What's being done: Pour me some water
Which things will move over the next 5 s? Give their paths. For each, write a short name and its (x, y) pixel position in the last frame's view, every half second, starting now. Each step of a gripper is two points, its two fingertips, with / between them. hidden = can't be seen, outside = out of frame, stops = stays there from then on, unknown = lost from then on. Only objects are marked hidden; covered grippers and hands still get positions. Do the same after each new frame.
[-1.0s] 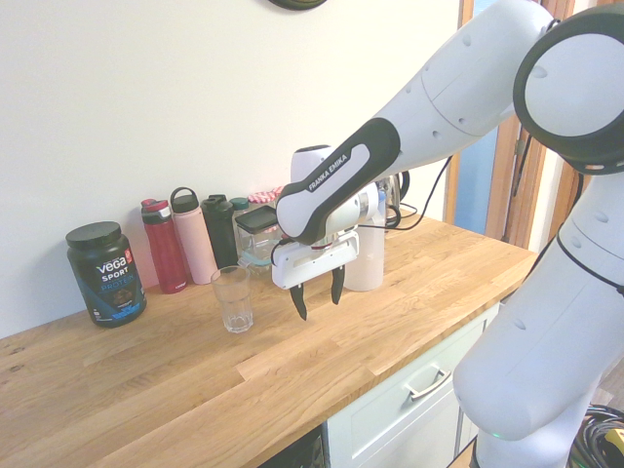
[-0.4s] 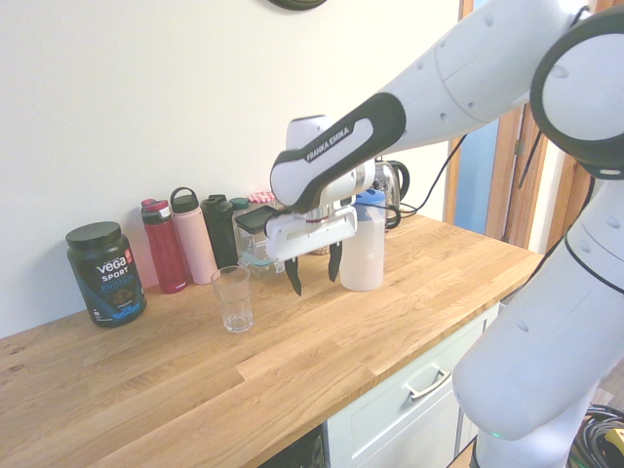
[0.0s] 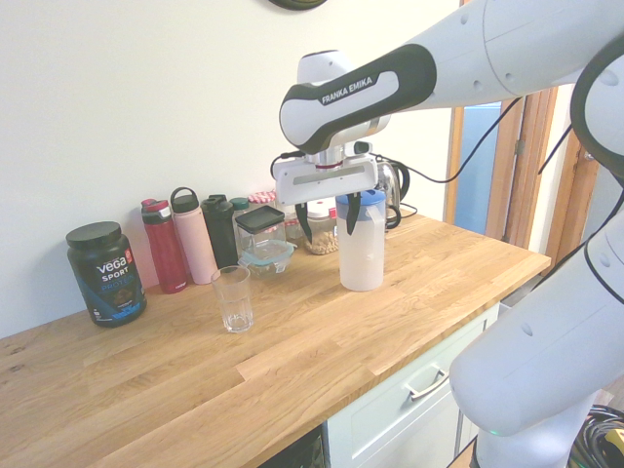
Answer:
translucent pitcher with blue lid: (362, 241) (362, 241) (362, 241) (362, 241) (362, 241) (358, 242) (357, 237) (362, 227) (344, 216) (313, 229) (305, 239)
robot gripper: (311, 243)/(350, 235) (356, 220)/(395, 213) (367, 225)/(402, 216) (365, 238)/(394, 231) (369, 238)/(388, 233) (371, 238)/(384, 232) (373, 227)/(385, 220) (377, 207)/(389, 198) (367, 190)/(375, 181) (334, 199)/(339, 192) (317, 208)/(322, 201)

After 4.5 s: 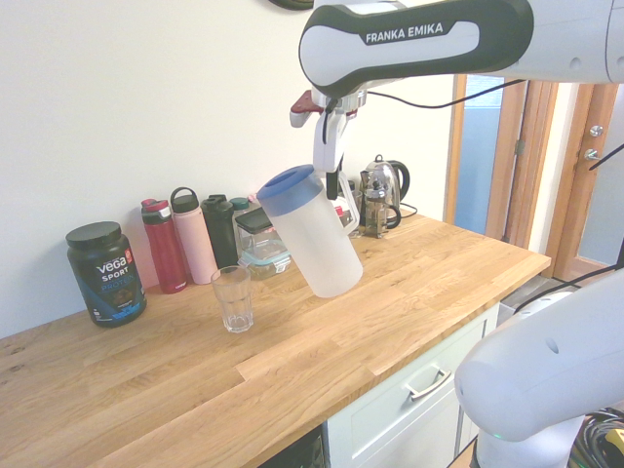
translucent pitcher with blue lid: (311, 230) (304, 240) (298, 248) (296, 246) (294, 244) (292, 240) (314, 225) (348, 214) (352, 214) (356, 203) (364, 213)
robot gripper: (331, 200)/(336, 193) (316, 208)/(321, 202) (303, 215)/(306, 210) (298, 215)/(301, 210) (293, 215)/(296, 210) (290, 212)/(292, 206) (320, 195)/(324, 189) (360, 187)/(367, 180) (369, 192)/(377, 184) (372, 191)/(382, 183) (377, 204)/(388, 196)

